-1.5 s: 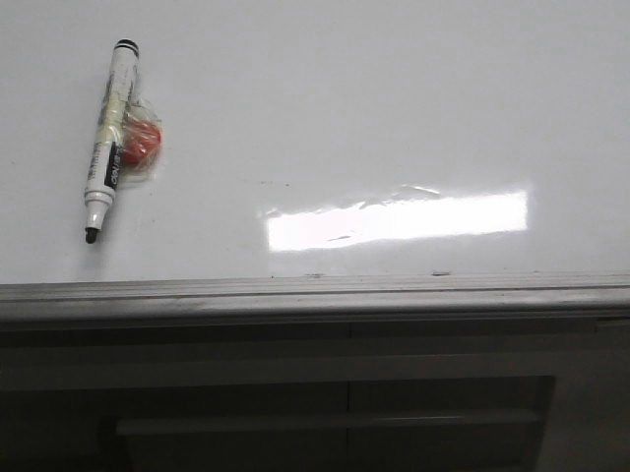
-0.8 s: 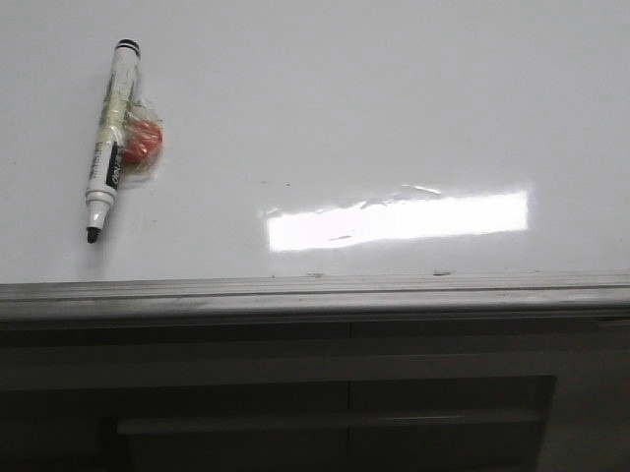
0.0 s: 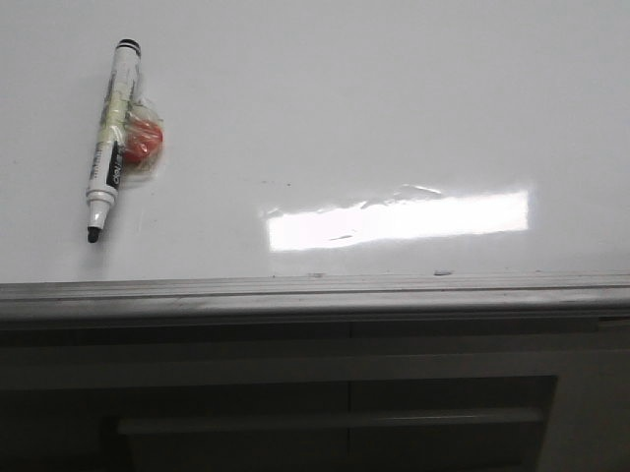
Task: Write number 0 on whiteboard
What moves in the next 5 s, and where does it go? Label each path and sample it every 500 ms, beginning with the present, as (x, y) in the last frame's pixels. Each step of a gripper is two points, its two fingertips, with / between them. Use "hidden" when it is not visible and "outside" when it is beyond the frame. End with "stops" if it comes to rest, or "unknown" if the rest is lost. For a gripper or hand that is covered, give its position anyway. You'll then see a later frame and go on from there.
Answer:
white marker with taped red magnet: (117, 139) (120, 138) (122, 137) (131, 131) (166, 104) (201, 78) (229, 41) (247, 41) (272, 12) (279, 9) (283, 10)
left gripper: outside outside outside (65, 76)/(16, 89) (115, 121)/(78, 115) (165, 167)/(141, 142) (167, 185)/(179, 130) (181, 195)/(197, 135) (209, 165)/(222, 104) (221, 114)/(230, 61) (234, 41)/(236, 0)

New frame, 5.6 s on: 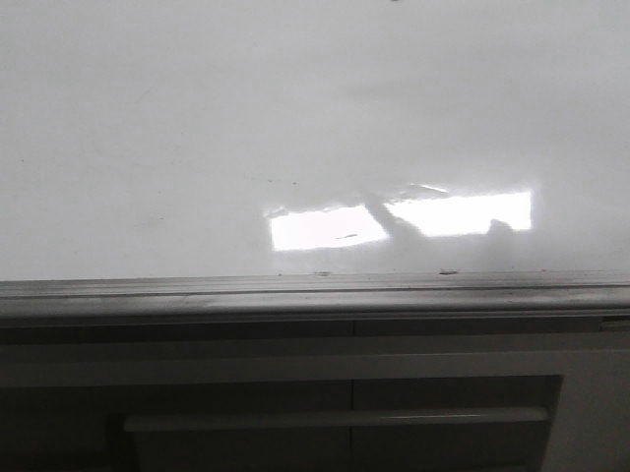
white marker with taped red magnet: hidden (413, 0) (382, 0) (367, 48) (413, 98) (400, 84) (368, 53) (348, 34) hidden hidden hidden
right gripper: outside outside outside (359, 37)/(392, 35) (406, 83)/(439, 79) (396, 68)/(429, 64) (369, 34)/(401, 30) (352, 14)/(384, 10) outside outside outside

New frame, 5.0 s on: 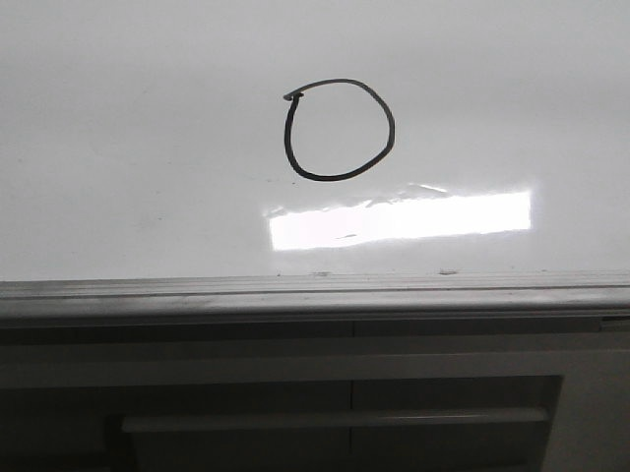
white marker with taped red magnet: hidden hidden hidden hidden (169, 56) (201, 103) (204, 113) (202, 122) stops
left gripper: outside outside outside outside (183, 67)/(150, 81) (219, 110)/(180, 123) (225, 115)/(166, 127) (194, 105)/(89, 112) outside outside outside

